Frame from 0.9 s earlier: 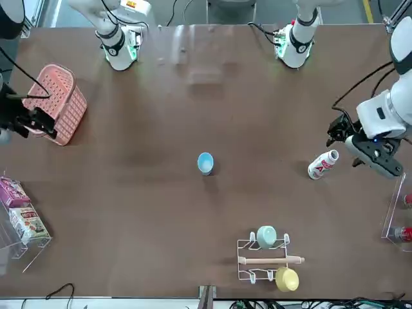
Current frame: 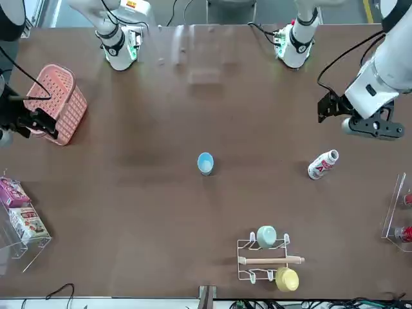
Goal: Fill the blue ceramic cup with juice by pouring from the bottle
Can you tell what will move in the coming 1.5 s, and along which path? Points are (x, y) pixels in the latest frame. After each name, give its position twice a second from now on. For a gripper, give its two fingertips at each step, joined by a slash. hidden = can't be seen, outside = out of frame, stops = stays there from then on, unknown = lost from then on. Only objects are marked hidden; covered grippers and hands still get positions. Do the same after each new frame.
right gripper: (320, 122)/(347, 130) (326, 125)/(356, 130) (335, 127)/(366, 129) (344, 128)/(375, 129)

